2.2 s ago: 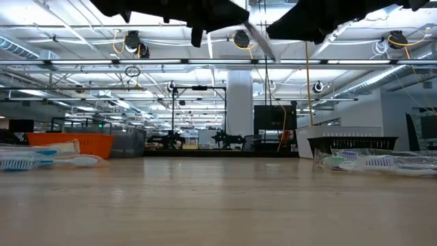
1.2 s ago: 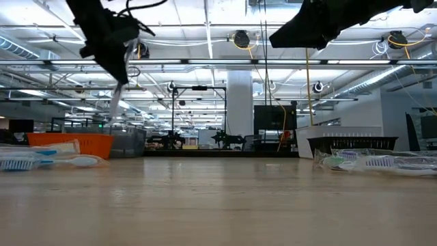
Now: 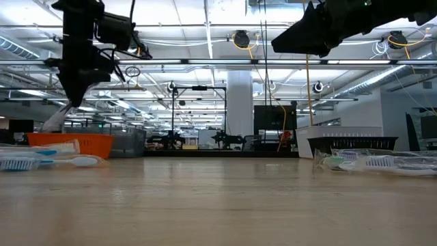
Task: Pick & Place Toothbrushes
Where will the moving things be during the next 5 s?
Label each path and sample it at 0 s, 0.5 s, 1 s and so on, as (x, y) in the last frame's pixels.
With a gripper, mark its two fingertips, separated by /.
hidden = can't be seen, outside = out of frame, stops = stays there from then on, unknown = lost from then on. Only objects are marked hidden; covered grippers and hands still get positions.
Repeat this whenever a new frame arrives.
wrapped pale orange toothbrush: (15, 150) (15, 150) (15, 150) (15, 150) (15, 150) (15, 150) (15, 150) (16, 149) (22, 144) (107, 96) (188, 52)
robot's left gripper: (74, 106)/(74, 106) (73, 114)/(75, 115) (75, 114)/(82, 119) (77, 111)/(84, 114) (63, 101)/(65, 96) (13, 129)/(14, 130) (1, 148)/(4, 150) outside outside (108, 104)/(108, 104) (199, 28)/(199, 28)
robot's right gripper: (274, 44)/(276, 49) (274, 44)/(276, 49) (274, 44)/(276, 49) (274, 44)/(276, 49) (274, 44)/(276, 49) (274, 44)/(276, 49) (274, 44)/(276, 49) (274, 44)/(276, 49) (274, 44)/(276, 49) (274, 44)/(276, 49) (271, 32)/(273, 38)

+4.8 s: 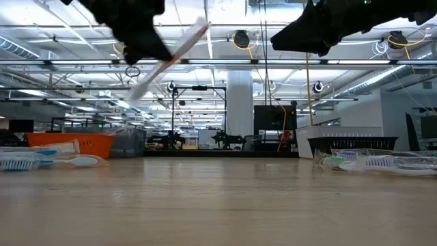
wrapped pale orange toothbrush: (169, 60) (217, 41) (244, 35) (248, 40) (266, 42) (293, 57) (319, 85) (333, 98) hidden hidden hidden
robot's left gripper: (176, 58)/(176, 58) (226, 14)/(226, 14) (249, 26)/(249, 26) (247, 36)/(247, 35) (246, 38)/(249, 31) (247, 39)/(250, 28) (247, 37)/(250, 26) (247, 37)/(250, 26) (247, 38)/(250, 27) (247, 40)/(249, 29) (246, 44)/(249, 34)
robot's right gripper: (273, 41)/(275, 46) (265, 12)/(267, 20) (251, 20)/(253, 28) (248, 28)/(249, 29) (261, 27)/(262, 27) (292, 50)/(293, 50) (317, 80)/(317, 79) (334, 97)/(335, 97) (337, 111)/(338, 110) (336, 116)/(340, 112) (324, 108)/(330, 103)

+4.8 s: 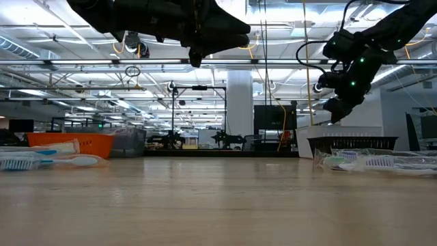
wrapped purple toothbrush: (391, 156) (391, 156) (391, 156) (391, 156) (391, 156) (391, 156) (391, 156) (377, 137) (288, 85) (286, 61) (280, 45)
robot's left gripper: (246, 41)/(249, 30) (245, 45)/(248, 35) (245, 47)/(248, 37) (245, 47)/(248, 38) (244, 49)/(247, 40) (244, 50)/(247, 40) (244, 49)/(247, 40) (244, 49)/(247, 39) (246, 40)/(249, 30) (246, 33)/(250, 23) (244, 36)/(248, 27)
robot's right gripper: (333, 115)/(339, 109) (312, 95)/(317, 95) (330, 87)/(328, 95) (371, 105)/(366, 115) (397, 132)/(390, 140) (399, 146)/(391, 151) (399, 155)/(395, 157) (362, 128)/(362, 128) (285, 77)/(285, 77) (274, 53)/(274, 53) (278, 41)/(278, 41)

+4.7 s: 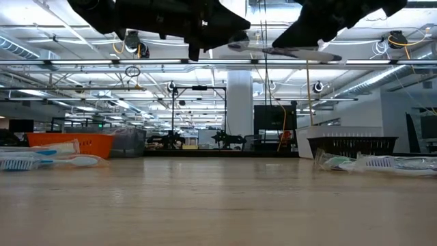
wrapped purple toothbrush: (285, 52) (277, 40) (270, 28) (261, 30) (258, 33) (244, 36) (221, 40) (143, 68) (96, 92) (88, 104) (81, 116)
robot's left gripper: (245, 35)/(249, 25) (244, 32)/(249, 22) (246, 24)/(249, 13) (246, 7)/outside (246, 2)/(246, 2) (246, 7)/(246, 7) (217, 22)/(217, 22) (148, 54)/(148, 54) (107, 80)/(107, 80) (94, 98)/(94, 98) (87, 110)/(87, 110)
robot's right gripper: (275, 45)/(275, 45) (278, 42)/(278, 42) (266, 13)/(266, 13) (255, 16)/(255, 16) (255, 15)/(255, 15) (257, 22)/(257, 24) (258, 25)/(259, 31) (260, 29)/(260, 34) (262, 36)/(262, 41) stops

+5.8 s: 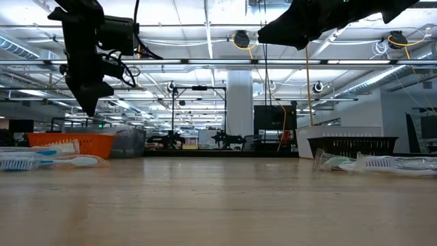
wrapped blue toothbrush: (20, 154) (20, 154) (20, 154) (20, 154) (20, 154) (33, 132) (74, 108) (137, 81) (182, 125) (198, 161) (198, 162)
wrapped orange toothbrush: (33, 150) (33, 150) (33, 150) (32, 150) (31, 150) (46, 126) (88, 94) (147, 62) (183, 62) (205, 64) (223, 56)
robot's left gripper: (86, 110)/(90, 115) (74, 109)/(77, 105) (34, 119)/(34, 116) (7, 147)/(6, 145) (3, 157)/(3, 157) (34, 123)/(34, 123) (91, 94)/(91, 94) (154, 36)/(154, 36) (190, 53)/(190, 53) (207, 31)/(207, 31) (235, 20)/(235, 20)
robot's right gripper: (261, 34)/(261, 39) (261, 33)/(261, 39) (261, 33)/(261, 39) (261, 34)/(261, 39) (261, 34)/(261, 39) (261, 34)/(261, 39) (261, 34)/(261, 39) (252, 11)/(251, 20) (238, 11)/(237, 21) stops

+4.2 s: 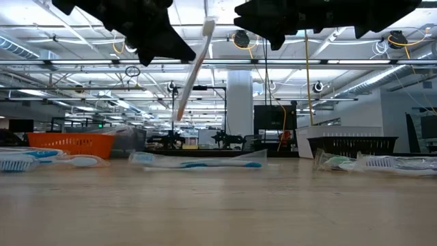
wrapped orange toothbrush: (195, 69) (212, 61) (230, 53) (251, 53) (279, 66) (307, 79) (328, 93) (343, 107) (343, 118) hidden hidden
robot's left gripper: (196, 56)/(196, 56) (214, 25)/(214, 25) (244, 27)/(244, 27) (239, 35)/(239, 34) (224, 52)/(228, 48) (217, 60)/(220, 56) stops
robot's right gripper: (238, 13)/(237, 22) (238, 12)/(237, 21) (238, 15)/(237, 22) (238, 21)/(238, 21) (259, 29)/(259, 29) (298, 53)/(298, 53) (324, 80)/(324, 80) (336, 102)/(336, 102) (338, 120)/(339, 118) (332, 117)/(338, 113) (328, 103)/(332, 104)

